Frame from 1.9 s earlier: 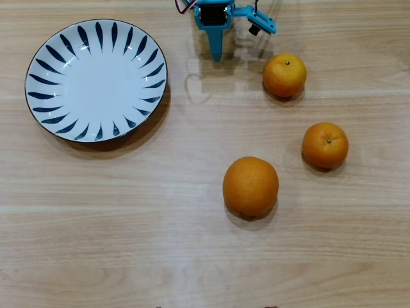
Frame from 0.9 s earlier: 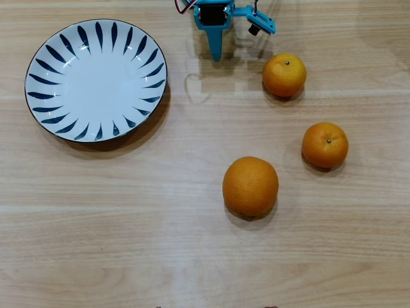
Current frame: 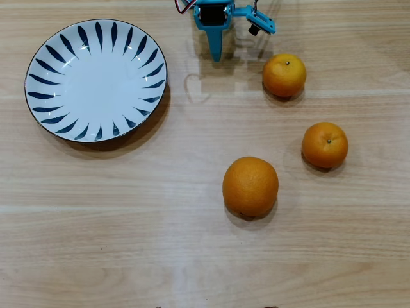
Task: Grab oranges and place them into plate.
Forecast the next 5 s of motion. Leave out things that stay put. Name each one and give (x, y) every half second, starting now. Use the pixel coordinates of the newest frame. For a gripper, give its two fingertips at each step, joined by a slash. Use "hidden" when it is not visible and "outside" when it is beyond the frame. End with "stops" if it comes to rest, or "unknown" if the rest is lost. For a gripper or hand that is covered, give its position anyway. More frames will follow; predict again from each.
gripper: (217, 61)/(217, 61) (217, 61)/(217, 61) (219, 26)/(219, 26) (272, 22)/(272, 22) (280, 20)/(274, 25) (288, 20)/(248, 47) (308, 36)/(260, 54) (306, 56)/(259, 65) (307, 72)/(263, 80) (301, 76)/(263, 81) (300, 78)/(274, 81)

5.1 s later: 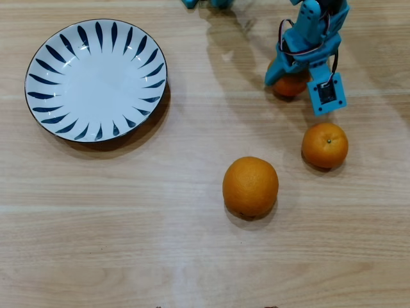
small yellowish orange: (289, 75) (204, 67) (134, 46) (99, 53) (87, 59) (93, 64) stops
small orange with green stem: (325, 145) (325, 145) (325, 145) (325, 145) (325, 145) (325, 145) (324, 143) (317, 133) (311, 123) (293, 108) (180, 81)
gripper: (298, 76)/(272, 80) (224, 70)/(194, 73) (155, 53)/(125, 51) (169, 59)/(130, 58) (247, 84)/(222, 88) (303, 100)/(268, 108) (339, 134)/(305, 144) (342, 142)/(310, 149) (341, 141)/(313, 147) (309, 105)/(279, 110) (199, 79)/(167, 82)

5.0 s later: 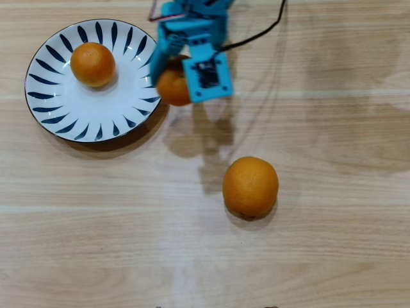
small yellowish orange: (93, 64) (93, 64) (91, 62) (88, 60) (86, 58) (86, 58) (86, 58) (86, 58) (86, 58) hidden (86, 58)
small orange with green stem: (180, 81) (141, 73) stops
large orange: (250, 187) (250, 187) (250, 187) (250, 187) (250, 187) (250, 187) (250, 187) (239, 177) (184, 124) (110, 79) (68, 83)
gripper: (199, 79)/(167, 82) (161, 64)/(122, 62) (175, 70)/(136, 70) (233, 107)/(204, 111) (284, 150)/(227, 164) (275, 182)/(226, 191) (272, 191)/(226, 200) (270, 194)/(232, 201) (228, 143)/(185, 150) (119, 81)/(71, 72) (95, 100)/(52, 96)

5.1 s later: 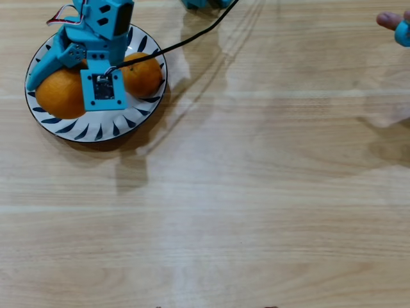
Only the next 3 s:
small yellowish orange: (86, 58) (86, 58) (96, 55) stops
large orange: (65, 90) (69, 99) (71, 105) (83, 103) stops
gripper: (90, 101)/(47, 97) (86, 98)/(20, 91) (112, 76)/(97, 75) (196, 53)/(196, 53) (209, 58)/(209, 58) stops

